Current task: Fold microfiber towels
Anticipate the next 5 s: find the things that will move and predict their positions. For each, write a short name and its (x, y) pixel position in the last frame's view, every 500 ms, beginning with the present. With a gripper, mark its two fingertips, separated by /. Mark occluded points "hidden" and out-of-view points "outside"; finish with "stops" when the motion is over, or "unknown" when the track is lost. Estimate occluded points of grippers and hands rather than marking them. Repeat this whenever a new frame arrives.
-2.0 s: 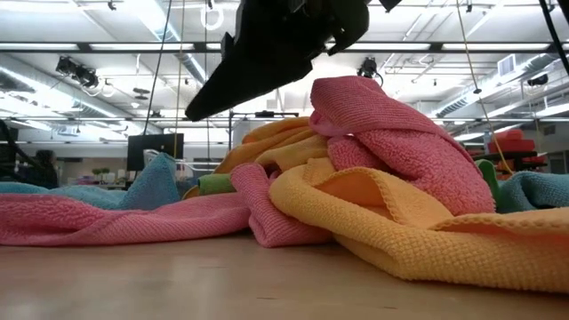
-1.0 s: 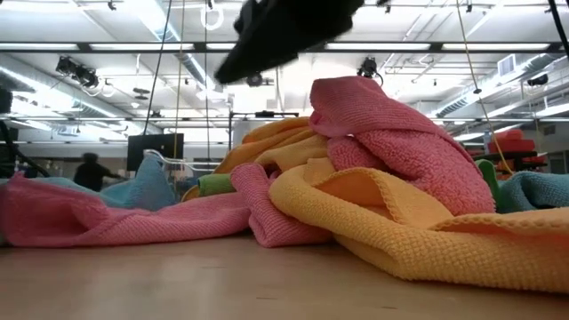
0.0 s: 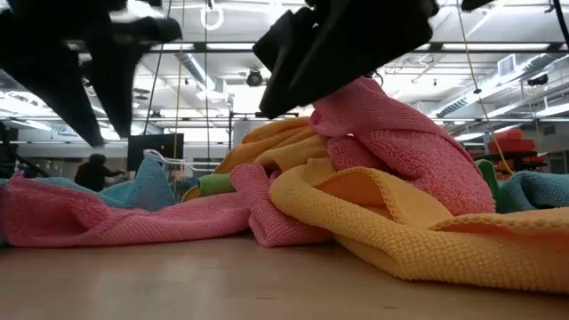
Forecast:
blue microfiber towel: (89, 194) (89, 195) (89, 196) (88, 195) (84, 199) (81, 202) (78, 204) (76, 204) (66, 201) (84, 198) (89, 197)
long pink microfiber towel: (121, 217) (121, 217) (121, 217) (125, 217) (143, 217) (162, 217) (173, 217) (171, 217) (162, 217) (132, 221) (124, 222)
robot's left gripper: (129, 139)/(104, 148) (158, 172)/(125, 179) (157, 178)/(133, 181) (149, 154)/(148, 154) (162, 137)/(162, 137) (181, 142)/(179, 142) (146, 131)/(123, 131) (97, 183)/(80, 185) outside outside outside
robot's right gripper: (294, 101)/(266, 114) (289, 92)/(265, 110) (296, 86)/(268, 104) (296, 85)/(267, 103) (285, 80)/(258, 98) (211, 44)/(204, 60) (210, 104)/(211, 108) (195, 107)/(201, 112) (174, 66)/(180, 72) (162, 56)/(170, 63) (115, 124)/(126, 127)

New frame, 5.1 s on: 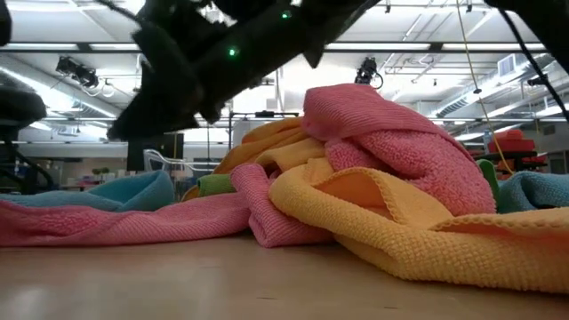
blue microfiber towel: (89, 197) (85, 202) (81, 204) (80, 204) (80, 204) (81, 197) (83, 180) (86, 175) (91, 191) (94, 198) (98, 199)
robot's right gripper: (113, 139)/(124, 139) (142, 197)/(148, 192) (160, 197)/(163, 191) (144, 174)/(145, 165) (158, 216)/(162, 199) (139, 218)/(144, 206) (155, 171)/(155, 170) (183, 144)/(180, 140) (210, 163)/(196, 145) (194, 136)/(181, 117) (129, 135)/(134, 132)

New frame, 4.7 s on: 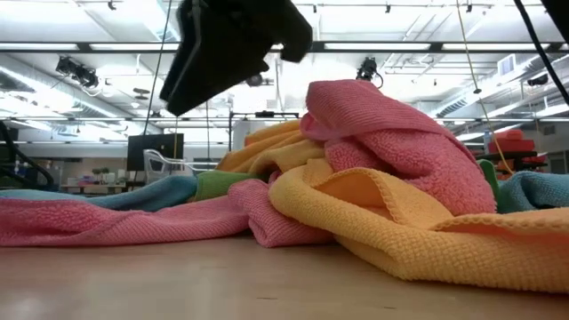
robot's left gripper: outside outside outside (45, 165)/(21, 167) (98, 179)/(79, 179) (64, 212)/(43, 215) (70, 202)/(53, 202) (56, 186)/(43, 182) (30, 182)/(16, 177) (49, 200)/(32, 202) (54, 211)/(36, 214)
robot's right gripper: (174, 111)/(168, 101) (143, 158)/(147, 149) (145, 158)/(151, 148) (107, 128)/(131, 128) (147, 179)/(165, 162) (160, 191)/(176, 170) (166, 193)/(182, 173) (179, 202)/(191, 179) stops

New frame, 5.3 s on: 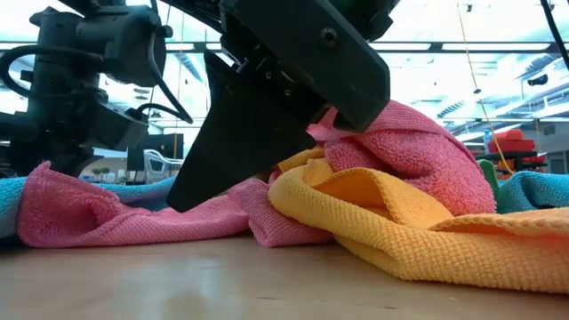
blue microfiber towel: (89, 202) (87, 197) (87, 192) (87, 181) (96, 133) (106, 126) (107, 145) (108, 163) (104, 173) (99, 182) (96, 189)
bunched pink microfiber towel: (399, 150) (399, 150) (402, 152) (404, 152) (415, 145) (419, 140) stops
robot's left gripper: (50, 213)/(44, 214) (78, 167)/(77, 166) (83, 160)/(81, 160) (72, 139)/(71, 139) (152, 33)/(148, 29) (215, 18)/(212, 12) (239, 53)/(235, 48) (113, 120)/(110, 118) (86, 188)/(85, 188) (89, 188)/(88, 189) (74, 202)/(72, 203)
robot's right gripper: (176, 203)/(189, 183) (176, 203)/(189, 183) (209, 223)/(212, 197) (206, 220)/(210, 194) (286, 159)/(277, 145) (326, 122)/(318, 118) (319, 115)/(311, 113) (314, 110)/(308, 110) (305, 102)/(300, 103) stops

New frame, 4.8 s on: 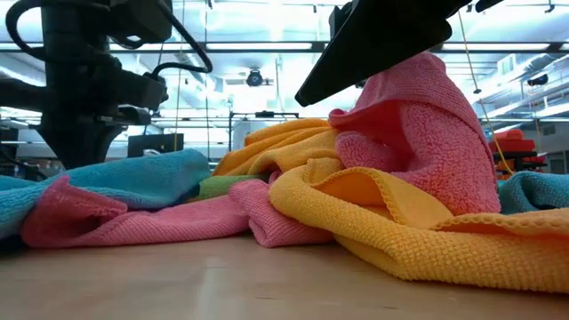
robot's left gripper: (88, 191)/(86, 191) (88, 200)/(78, 202) (60, 155)/(35, 149) outside outside outside outside outside outside outside outside
robot's right gripper: (304, 101)/(299, 103) (303, 100)/(298, 102) (303, 100)/(298, 102) (282, 96)/(280, 96) (267, 104)/(266, 102) (266, 103)/(265, 102) (266, 103)/(265, 102) (267, 101)/(266, 101) (268, 99)/(267, 100) (265, 95)/(264, 97) (262, 87)/(260, 91)

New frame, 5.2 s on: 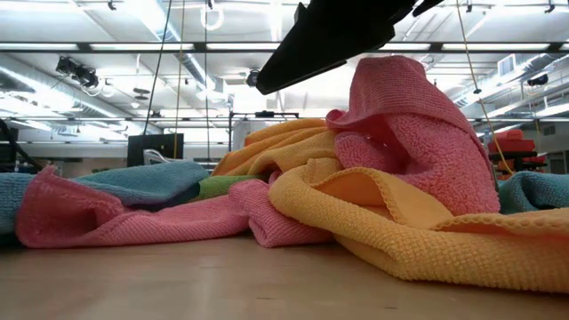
blue microfiber towel: (92, 193) (92, 193) (92, 193) (92, 193) (92, 193) (84, 202) (84, 203) (84, 203) (84, 203) (84, 203) (78, 209)
robot's left gripper: outside outside outside outside outside outside outside outside outside outside (32, 218)/outside

